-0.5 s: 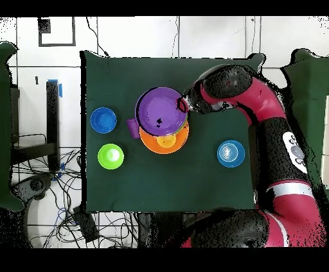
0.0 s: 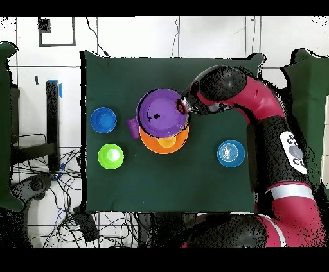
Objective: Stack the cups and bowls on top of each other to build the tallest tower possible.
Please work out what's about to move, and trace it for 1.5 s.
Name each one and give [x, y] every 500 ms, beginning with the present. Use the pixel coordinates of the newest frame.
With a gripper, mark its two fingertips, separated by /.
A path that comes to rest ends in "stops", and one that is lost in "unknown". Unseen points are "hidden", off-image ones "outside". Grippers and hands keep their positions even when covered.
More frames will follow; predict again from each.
purple bowl: [162, 113] [159, 116] [155, 118] [153, 118]
gripper: [179, 108]/[179, 108] [175, 109]/[175, 109] [172, 110]/[172, 110] [170, 109]/[170, 109]

